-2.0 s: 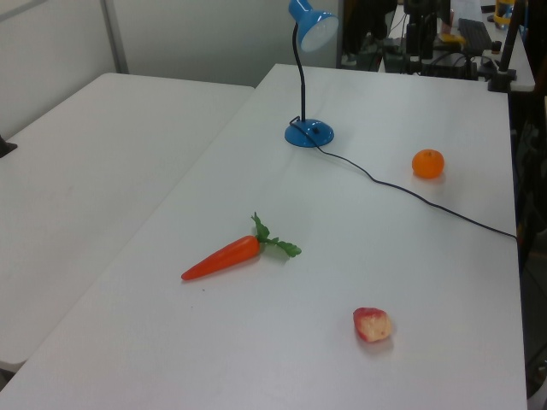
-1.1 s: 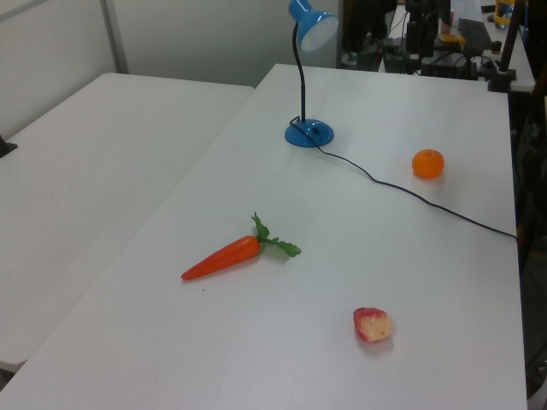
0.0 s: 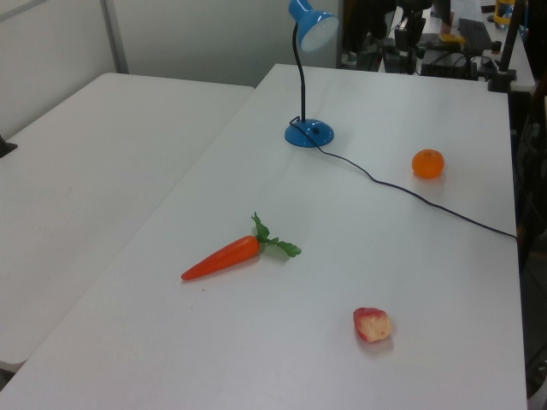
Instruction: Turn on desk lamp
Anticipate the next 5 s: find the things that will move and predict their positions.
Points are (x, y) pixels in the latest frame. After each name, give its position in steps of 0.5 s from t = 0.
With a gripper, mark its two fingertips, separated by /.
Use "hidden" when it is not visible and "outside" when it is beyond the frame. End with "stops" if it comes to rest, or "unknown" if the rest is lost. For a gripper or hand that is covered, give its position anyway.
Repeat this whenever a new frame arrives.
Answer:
gripper: (405, 64)/(404, 65) (388, 66)/(387, 67) (377, 71)/(377, 71) (366, 76)/(366, 77) (360, 81)/(360, 81) (348, 88)/(348, 88) (329, 102)/(328, 102) (322, 117)/(322, 117) (322, 122)/(322, 122) stops

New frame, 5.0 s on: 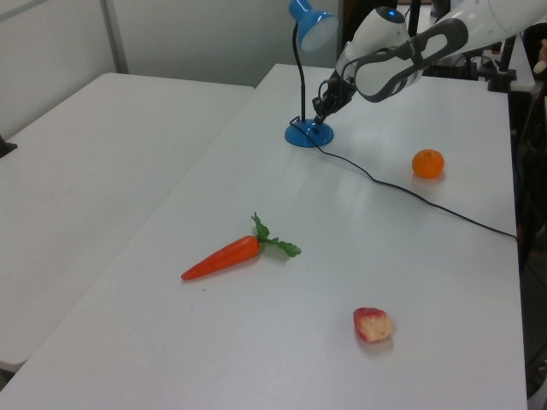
gripper: (318, 122)/(317, 122) (315, 127)/(315, 127) (314, 128)/(313, 128) (312, 128)/(312, 128) (310, 127)/(310, 127) (310, 125)/(310, 125) (313, 114)/(312, 114) (327, 110)/(327, 110) (347, 105)/(346, 106) (377, 93)/(375, 94) (413, 64)/(405, 75)

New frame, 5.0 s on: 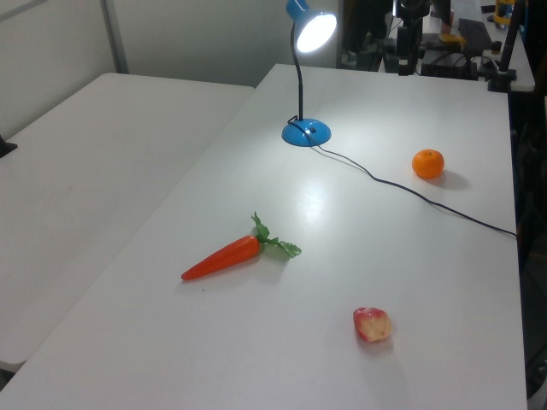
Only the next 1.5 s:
gripper: (412, 65)/(404, 75) (416, 62)/(408, 73) (422, 58)/(413, 68) (422, 58)/(413, 69)

